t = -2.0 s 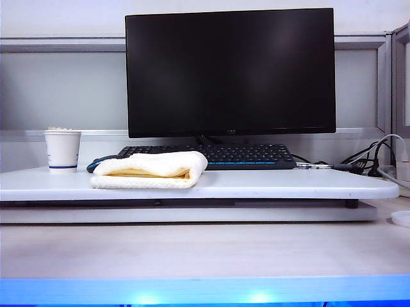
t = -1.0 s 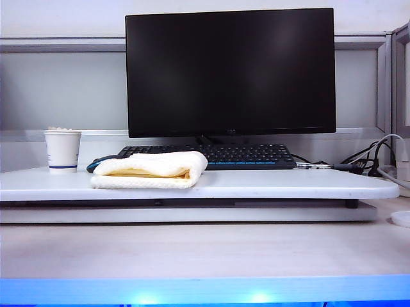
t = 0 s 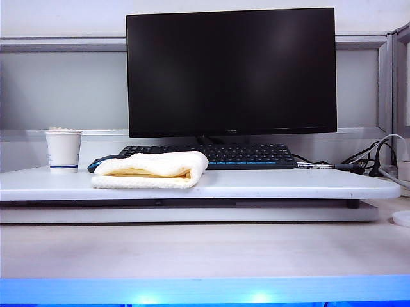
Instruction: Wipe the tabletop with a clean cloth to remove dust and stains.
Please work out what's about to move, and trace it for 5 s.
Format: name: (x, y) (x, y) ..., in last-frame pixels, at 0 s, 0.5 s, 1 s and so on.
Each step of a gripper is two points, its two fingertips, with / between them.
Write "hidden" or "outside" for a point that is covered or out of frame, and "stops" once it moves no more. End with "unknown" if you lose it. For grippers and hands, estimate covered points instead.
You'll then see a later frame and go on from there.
folded pale yellow cloth: (150, 170) (150, 170) (150, 170) (150, 170) (147, 170) (138, 170) (129, 168) (179, 167) (267, 167) (169, 167) (121, 169)
robot's right gripper: outside (366, 16)/(409, 65) (263, 37)/(301, 78) (209, 80)/(242, 113) (175, 127)/(207, 157) (149, 145)/(182, 174) (172, 172)/(175, 174) (221, 176)/(224, 178) (318, 177)/(321, 179) (218, 174)/(221, 176) (159, 178)/(163, 179)

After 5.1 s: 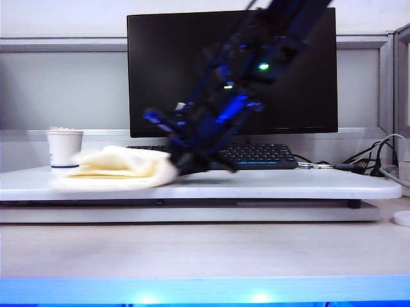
folded pale yellow cloth: (117, 169) (229, 168) (272, 168) (155, 169) (125, 172) stops
robot's right gripper: (166, 178)/(169, 180) (258, 174)/(261, 176) (311, 173)/(315, 174) (193, 175)/(197, 177) (166, 171)/(183, 179) (180, 89)/(215, 108) (254, 44)/(286, 56) (358, 34)/(376, 39) outside outside outside

